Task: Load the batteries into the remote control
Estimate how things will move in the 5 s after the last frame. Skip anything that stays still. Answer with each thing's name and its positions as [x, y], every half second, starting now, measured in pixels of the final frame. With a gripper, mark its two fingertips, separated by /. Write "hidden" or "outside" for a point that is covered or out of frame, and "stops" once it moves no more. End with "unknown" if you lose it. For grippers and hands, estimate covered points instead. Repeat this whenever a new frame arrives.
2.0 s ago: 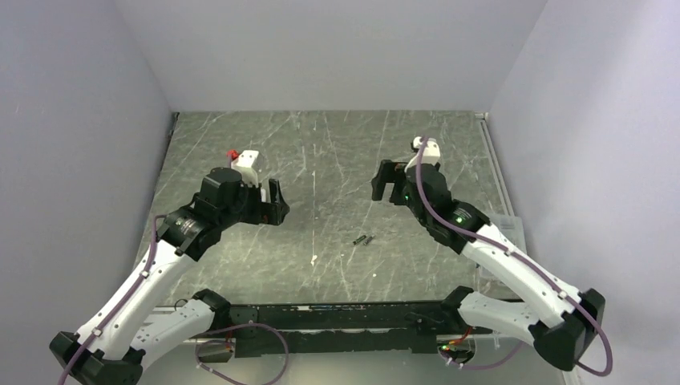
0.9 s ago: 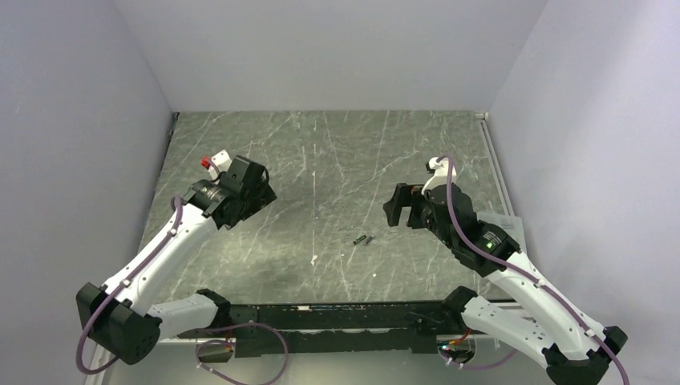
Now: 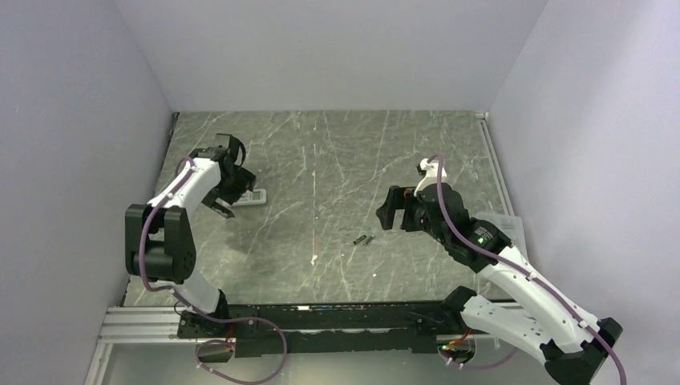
white remote control: [244, 197] [244, 197] [244, 197] [244, 197] [244, 198] [241, 203] [244, 197] [258, 190] [273, 197] [298, 206] [310, 220]
robot's left gripper: [233, 216]/[250, 191] [238, 211]/[252, 187] [241, 214]/[252, 190] [241, 214]/[251, 190] [242, 214]/[251, 192] [243, 213]/[249, 200] [244, 206]/[252, 192] [261, 199]/[270, 186] [280, 206]/[288, 195] [298, 215]/[305, 207] [311, 228]/[317, 222]
robot's right gripper: [378, 211]/[409, 209] [381, 213]/[412, 212] [382, 214]/[413, 212] [382, 215]/[412, 213] [382, 215]/[412, 213] [383, 215]/[413, 214] [385, 218]/[415, 217] [386, 221]/[416, 217] [379, 231]/[406, 220] [367, 233]/[387, 213] [353, 235]/[366, 208]

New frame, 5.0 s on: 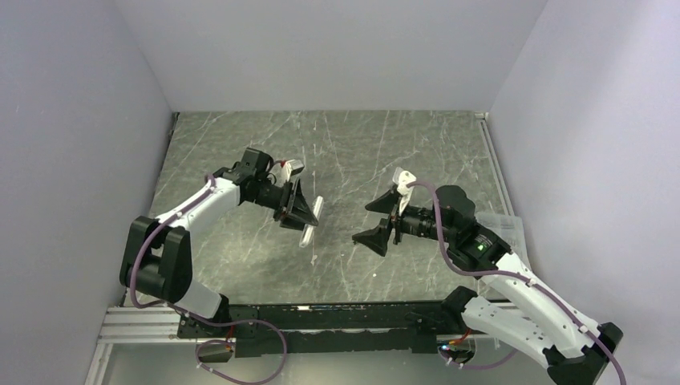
white remote control: [311, 221] [316, 234] [318, 241] [320, 246] [322, 250] [323, 253] [324, 255] [326, 255] [330, 254] [336, 257] [330, 264]
robot's left gripper: [311, 229]/[318, 223] [317, 241]/[323, 237] [318, 248]/[323, 244] [321, 253]/[326, 250] [322, 257]/[327, 255] [323, 260]/[328, 258] [322, 261]/[327, 259] [322, 259]/[329, 257] [322, 252]/[333, 251] [313, 230]/[329, 233] [298, 222]/[318, 225]
robot's right gripper: [353, 236]/[364, 208] [343, 251]/[340, 215] [336, 251]/[327, 219] [330, 247]/[320, 221] [333, 246]/[325, 227] [334, 249]/[326, 234] [336, 249]/[331, 239] [338, 249]/[333, 240] [344, 252]/[341, 243] [349, 260]/[347, 251] [341, 272]/[341, 263]

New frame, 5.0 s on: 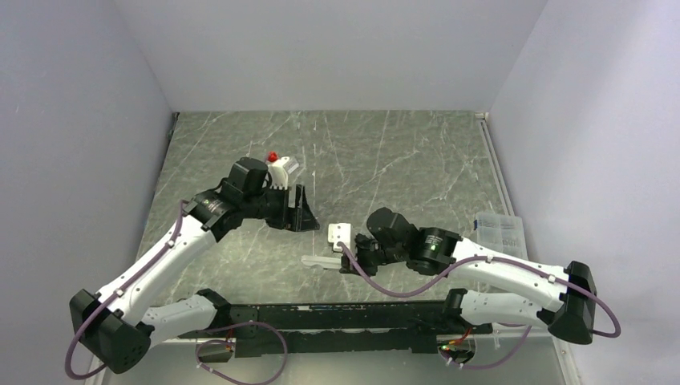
white remote control: [330, 264] [328, 265] [329, 268] [330, 271] [326, 267] [326, 265] [326, 264] [325, 259] [324, 256] [322, 251] [322, 248]
white battery cover with label: hidden [337, 273] [339, 276] [342, 279] [339, 274] [339, 273] [339, 271] [338, 267] [338, 263] [336, 255] [337, 251]
robot's left gripper: [299, 222]/[319, 225] [292, 225]/[313, 230] [302, 239]/[318, 247] [311, 249]/[319, 259] [312, 255]/[317, 262] [313, 257]/[316, 262] [316, 262]/[316, 263] [316, 258]/[317, 259] [314, 254]/[316, 256] [312, 252]/[314, 253] [310, 249]/[312, 250]
robot's right gripper: [341, 271]/[341, 262] [338, 277]/[340, 269] [345, 275]/[346, 269] [348, 283]/[347, 279] [343, 276]/[343, 271] [342, 274]/[341, 270] [342, 275]/[342, 271] [348, 266]/[349, 253] [356, 259]/[364, 239] [371, 244]/[385, 230] [361, 254]/[369, 246]

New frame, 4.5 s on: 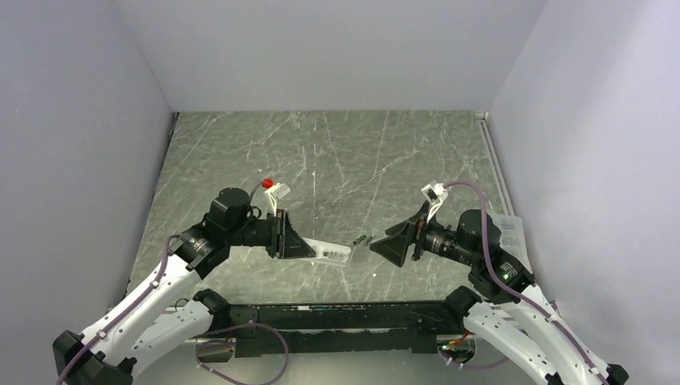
white battery cover with label: [336, 255] [337, 251] [338, 246] [339, 242] stops
robot's right gripper: [370, 245]/[385, 231] [361, 254]/[368, 246] [350, 258]/[354, 250] [345, 254]/[350, 245] [343, 251]/[350, 240] stops

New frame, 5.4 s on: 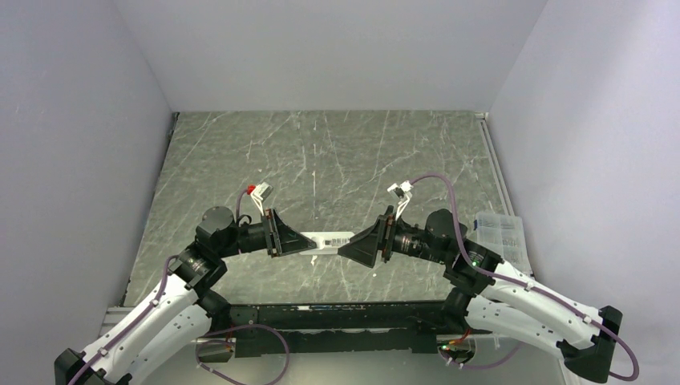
white remote control: [326, 242] [326, 245] [326, 245] [326, 245] [325, 245] [319, 243] [314, 243] [310, 246] stops
white battery cover with label: [342, 242] [341, 244] [343, 247] [360, 270] [376, 293] [370, 308] [365, 322] [365, 322] [365, 322] hidden hidden
robot's left gripper: [315, 244]/[316, 244] [315, 246]/[316, 245] [315, 246]/[316, 245] [315, 246]/[317, 245] [316, 246]/[317, 244] [314, 247]/[316, 245] [306, 244]/[309, 243] [303, 247]/[306, 246] stops
robot's right gripper: [338, 250]/[349, 240] [338, 251]/[346, 239] [338, 251]/[346, 239] [340, 251]/[349, 239] [341, 251]/[351, 240] [345, 254]/[357, 245] [352, 274]/[367, 269] [360, 308]/[368, 305] [370, 329]/[370, 329] stops

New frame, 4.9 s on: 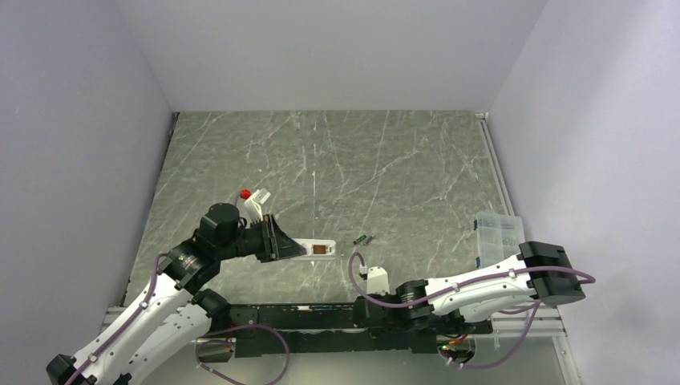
robot's right gripper: [369, 329]/[370, 329] [366, 326]/[366, 326] [370, 312]/[370, 312] [365, 305]/[368, 305] [368, 309]/[387, 302] [373, 314]/[387, 305] [370, 315]/[381, 307] [373, 315]/[384, 308] [375, 313]/[382, 309] [375, 298]/[382, 294] [387, 270]/[394, 268]

